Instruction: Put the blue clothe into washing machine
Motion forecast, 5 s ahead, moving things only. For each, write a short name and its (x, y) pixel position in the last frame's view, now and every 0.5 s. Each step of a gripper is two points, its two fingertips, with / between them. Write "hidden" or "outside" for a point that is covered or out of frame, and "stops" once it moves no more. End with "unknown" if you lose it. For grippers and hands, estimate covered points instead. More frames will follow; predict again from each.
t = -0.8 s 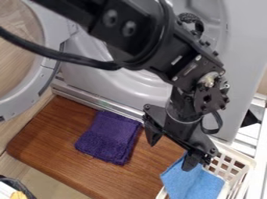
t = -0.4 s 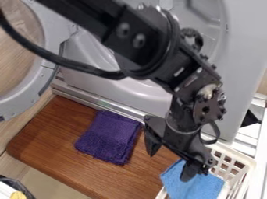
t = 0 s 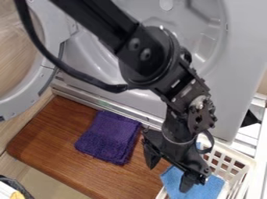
blue cloth: (192, 177) (192, 177) (192, 177) (183, 164) (174, 120) (170, 96) (168, 87) (165, 78) (164, 69) stops
black robot gripper: (151, 169)/(183, 192) (155, 179)/(171, 193) (158, 183)/(166, 190) (153, 165)/(158, 169) (146, 119)/(152, 123) (145, 89)/(151, 92) (147, 72)/(152, 75) (148, 57)/(153, 59) (147, 52)/(152, 54) (145, 52)/(152, 55) (136, 46)/(155, 56)

